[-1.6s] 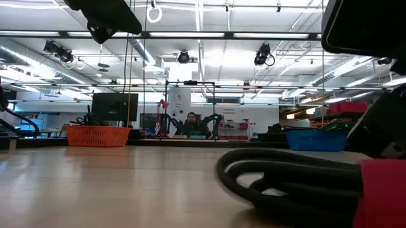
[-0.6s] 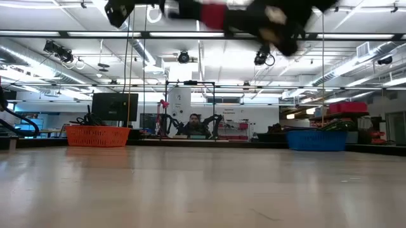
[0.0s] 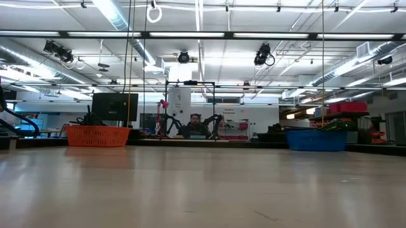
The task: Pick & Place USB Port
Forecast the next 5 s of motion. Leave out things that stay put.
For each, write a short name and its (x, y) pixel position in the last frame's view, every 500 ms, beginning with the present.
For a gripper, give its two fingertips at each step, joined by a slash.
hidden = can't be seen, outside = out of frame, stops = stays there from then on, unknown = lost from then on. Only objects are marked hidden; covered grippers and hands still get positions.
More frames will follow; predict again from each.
black cable bundle with red tape: hidden hidden hidden hidden hidden (164, 76) (143, 92) (125, 104) (112, 107) (108, 107) (108, 108)
robot's left gripper: outside outside outside outside outside (170, 72)/(172, 71) (146, 95)/(147, 95) (131, 102)/(133, 104) (118, 104)/(119, 105) (113, 105)/(114, 107) (111, 105)/(114, 110)
robot's right gripper: outside outside outside outside outside outside outside/(243, 20) (246, 59)/(248, 64) (244, 64)/(245, 70) stops

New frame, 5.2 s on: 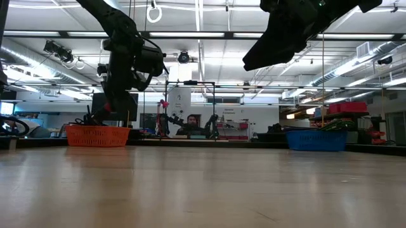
black cable bundle with red tape: (108, 109) (107, 114) (107, 120) (107, 124) stops
robot's left gripper: (111, 104)/(114, 110) (115, 104)/(118, 110) (113, 103)/(118, 111) (116, 103)/(121, 110) (147, 121)/(151, 123) (175, 92)/(168, 80) (199, 39)/(189, 17) (207, 43)/(201, 25) stops
robot's right gripper: (243, 63)/(245, 70) (243, 63)/(245, 70) (243, 63)/(245, 70) (243, 63)/(245, 70) (246, 67)/(247, 73) (323, 47)/(310, 78) outside outside outside outside outside

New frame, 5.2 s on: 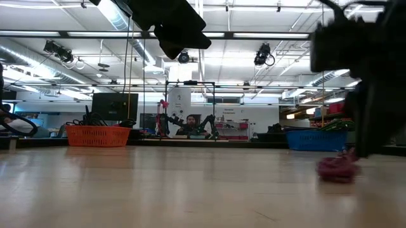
red patterned rope bundle: (340, 167) (333, 164) (336, 164) (326, 161) (309, 154) (302, 127) (312, 115) (324, 118) (333, 118) (325, 117) (322, 116)
robot's left gripper: (207, 44)/(201, 27) (207, 44)/(201, 27) (208, 45)/(202, 28) (208, 45)/(202, 29) (208, 45)/(202, 29) (208, 46)/(202, 29) (208, 46)/(202, 30) (208, 46)/(202, 30) (210, 48)/(204, 35) (211, 48)/(206, 36) (214, 55)/(211, 44)
robot's right gripper: (370, 156)/(363, 161) (345, 141)/(333, 148) (353, 158)/(327, 159) (345, 183)/(329, 179) (307, 162)/(306, 162) (293, 127)/(293, 127) (308, 118)/(308, 118) (320, 120)/(320, 120) (333, 120)/(333, 119) (320, 118)/(320, 118) (316, 115)/(316, 115)

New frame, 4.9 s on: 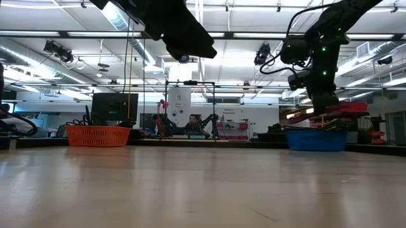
red patterned rope bundle: (322, 114) (322, 122) stops
robot's left gripper: (214, 55)/(210, 44) (214, 55)/(211, 45) (215, 59)/(213, 50) (215, 60)/(213, 50) (215, 60)/(213, 50) (216, 61)/(215, 53) (237, 27)/(239, 20) (222, 7)/outside (169, 38)/(167, 31) (144, 61)/(139, 57) (142, 48)/(137, 42)
robot's right gripper: (317, 115)/(317, 115) (318, 125)/(318, 125) (317, 130)/(316, 126) (315, 129)/(315, 121) (308, 117)/(309, 109) (278, 71)/(279, 83) outside outside (285, 7)/(271, 27) (278, 38)/(270, 53) (285, 31)/(276, 47)

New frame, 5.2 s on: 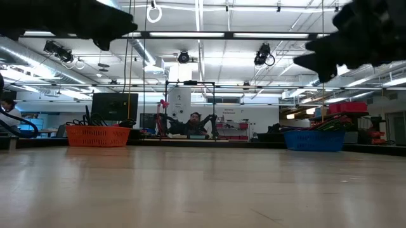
robot's left gripper: (138, 28)/(133, 20) (127, 10)/outside (108, 66)/(101, 62) (108, 42)/(103, 35) (112, 49)/(110, 43) (112, 49)/(110, 44) (113, 55)/(113, 50) (113, 51)/(111, 46) stops
robot's right gripper: (303, 45)/(292, 59) (330, 87)/(316, 94) (322, 37)/(314, 50) (322, 26)/(314, 40) (323, 31)/(314, 43) (327, 53)/(315, 61) stops

